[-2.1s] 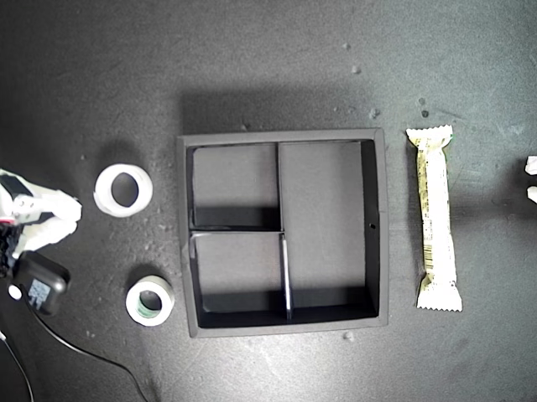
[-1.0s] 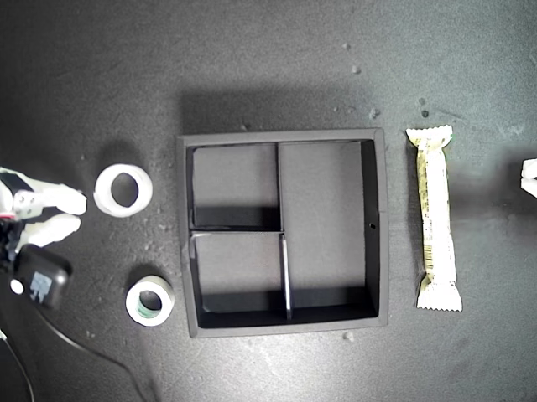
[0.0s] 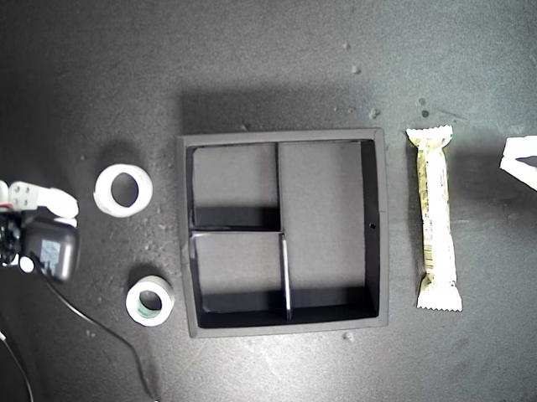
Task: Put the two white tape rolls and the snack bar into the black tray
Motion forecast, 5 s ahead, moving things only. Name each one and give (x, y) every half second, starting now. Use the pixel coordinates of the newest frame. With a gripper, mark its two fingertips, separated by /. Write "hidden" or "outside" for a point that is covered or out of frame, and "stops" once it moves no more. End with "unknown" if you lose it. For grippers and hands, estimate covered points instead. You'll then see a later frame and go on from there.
translucent white tape roll: (123, 190) (123, 190) (123, 190) (123, 190) (123, 189) (123, 185) (123, 181) (122, 177) (118, 181) (119, 191) (166, 189)
yellow wrapped snack bar: (435, 219) (435, 219) (435, 219) (435, 219) (435, 219) (435, 219) (435, 219) (436, 219) (438, 222) (429, 237) (399, 255)
robot's left gripper: (72, 220)/(72, 219) (92, 233)/(95, 220) (116, 231)/(125, 215) (114, 225)/(124, 209) (111, 223)/(121, 205) (105, 221)/(114, 202) (109, 218)/(119, 199) (118, 198)/(122, 188) (121, 201)/(122, 197) (108, 214)/(110, 212) (158, 212)/(160, 210)
robot's right gripper: (500, 163)/(501, 163) (498, 158)/(498, 158) (500, 141)/(501, 141) (512, 176)/(521, 140) (488, 215)/(476, 191) (451, 238)/(410, 230) (464, 236)/(425, 227) (457, 231)/(424, 223) (443, 222)/(427, 216) (433, 239)/(419, 237) (357, 257)/(342, 257)

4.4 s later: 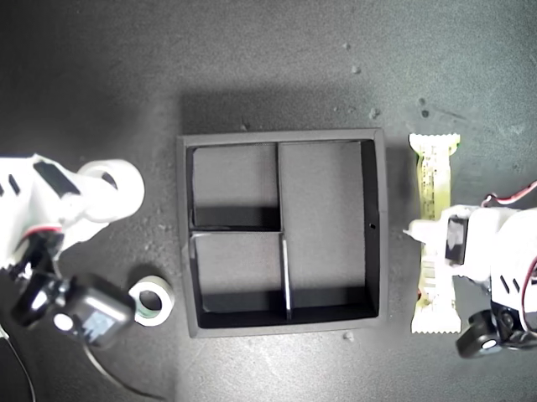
translucent white tape roll: (109, 191) (157, 190) (204, 188) (236, 202) (231, 198) stops
yellow wrapped snack bar: (435, 234) (405, 252) (375, 270) (361, 272) (350, 260) (345, 244) (344, 237) stops
robot's left gripper: (111, 213)/(112, 210) (146, 215)/(148, 213) (196, 206)/(198, 204) (224, 219)/(226, 217) (211, 216)/(213, 214) (203, 222)/(218, 204) (148, 258)/(165, 239) (105, 296)/(118, 279) (106, 317)/(118, 303) (127, 329)/(138, 316) (134, 332)/(145, 318)
robot's right gripper: (435, 234)/(421, 231) (375, 259)/(361, 259) (358, 268)/(343, 268) (359, 274)/(343, 274) (362, 279)/(342, 280) (379, 273)/(339, 274) (372, 248)/(335, 245) (397, 182)/(370, 167) (503, 181)/(493, 159) (521, 225)/(518, 216) outside

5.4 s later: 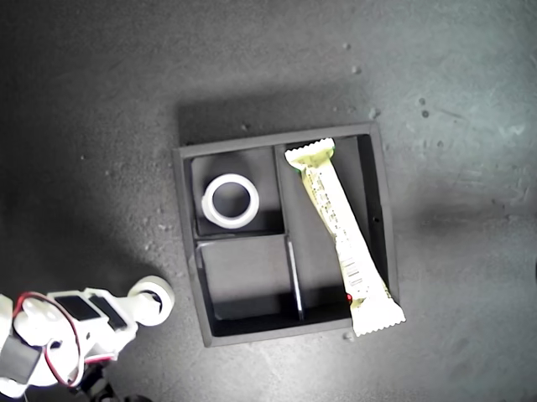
white tape roll with green core: (150, 301) (143, 300) (125, 291) (122, 285) (163, 292) (215, 310) (241, 315) (246, 311) (249, 305) (248, 299) (248, 288)
robot's left gripper: (137, 328)/(148, 315) (139, 317)/(145, 309) (136, 305)/(137, 303) (116, 293)/(117, 291) (158, 303)/(160, 301) (221, 326)/(223, 324) (228, 330)/(230, 329) (240, 338)/(242, 336) (227, 326)/(239, 314) (221, 328)/(238, 311) (210, 327)/(230, 307)
robot's right gripper: outside outside outside (518, 236)/(518, 235) (511, 227)/(511, 226) (505, 219)/(505, 218) (505, 220)/(505, 219) (505, 223)/(505, 222) stops

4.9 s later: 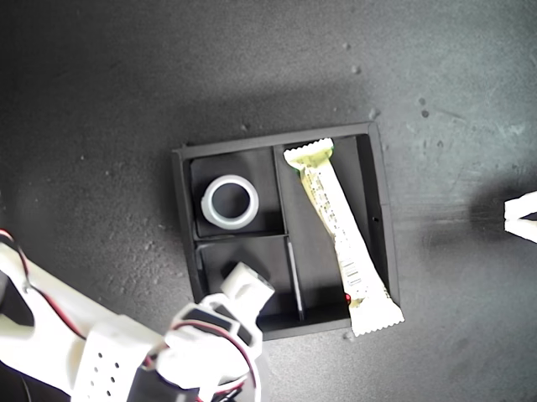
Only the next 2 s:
robot's left gripper: (219, 328)/(239, 308) (105, 293)/(110, 286) (59, 234)/(59, 234) (65, 220)/(65, 220) (69, 217)/(69, 217)
robot's right gripper: (504, 225)/(504, 225) (507, 219)/(507, 218) (514, 179)/(515, 179) (502, 176)/(502, 175) (519, 177)/(519, 177)

